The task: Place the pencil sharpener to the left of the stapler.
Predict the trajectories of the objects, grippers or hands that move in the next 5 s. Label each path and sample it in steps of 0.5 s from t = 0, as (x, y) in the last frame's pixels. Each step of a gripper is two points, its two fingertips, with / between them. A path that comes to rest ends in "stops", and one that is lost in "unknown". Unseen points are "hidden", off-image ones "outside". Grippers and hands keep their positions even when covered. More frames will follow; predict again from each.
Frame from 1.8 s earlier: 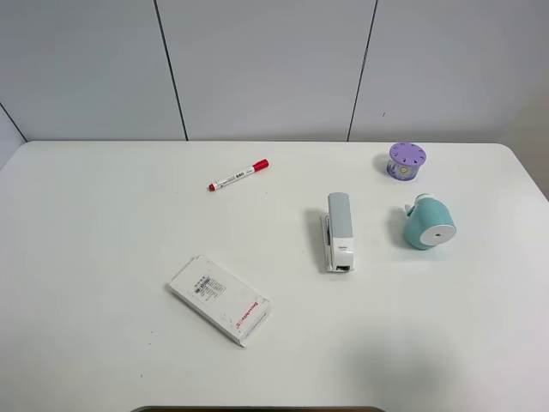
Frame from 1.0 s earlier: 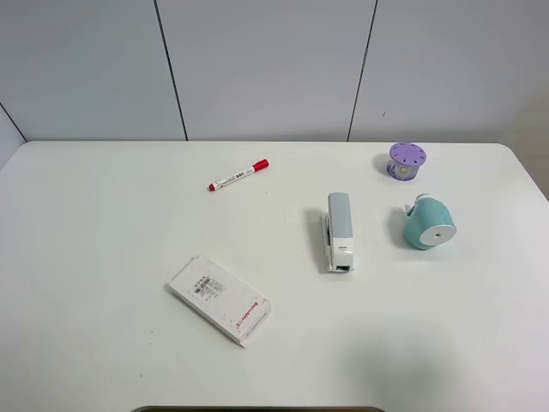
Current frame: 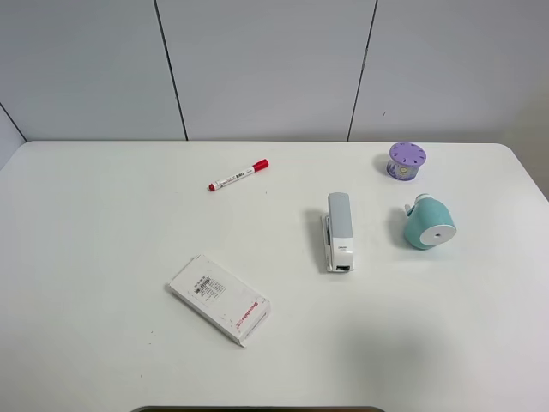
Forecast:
black robot gripper: outside outside (491, 153)/(547, 158) (470, 171)/(526, 175) (449, 189)/(504, 193) (428, 208)/(482, 210) (415, 213)/(472, 214) (409, 224)/(463, 224) (403, 233)/(456, 233) (400, 236)/(454, 233) (403, 238)/(449, 233)

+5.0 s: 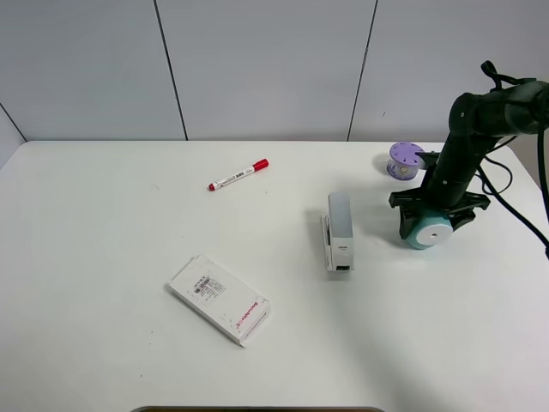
teal pencil sharpener: (426, 223) (426, 223) (427, 218) (436, 192) (414, 153) (355, 149) (313, 177) (282, 212) (279, 227) (278, 233) (276, 231)
black robot gripper: (403, 239)/(449, 233) (403, 239)/(448, 233) (404, 234)/(449, 229) (411, 207)/(459, 202) (389, 169)/(438, 160) (329, 168)/(376, 153) (291, 199)/(332, 181) (265, 236)/(300, 216) (265, 251)/(298, 229) (264, 258)/(297, 234) (262, 256)/(295, 232)

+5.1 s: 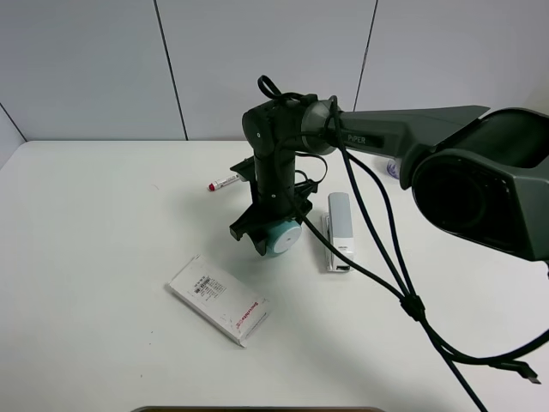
black robot gripper: (262, 256)/(295, 232) (262, 256)/(295, 232) (262, 256)/(295, 232) (259, 256)/(299, 228) (261, 255)/(300, 228) (264, 236)/(306, 210) (271, 170)/(324, 146) (278, 104)/(342, 82) (339, 116)/(414, 106) (456, 210)/(523, 218) (517, 259)/(547, 268)

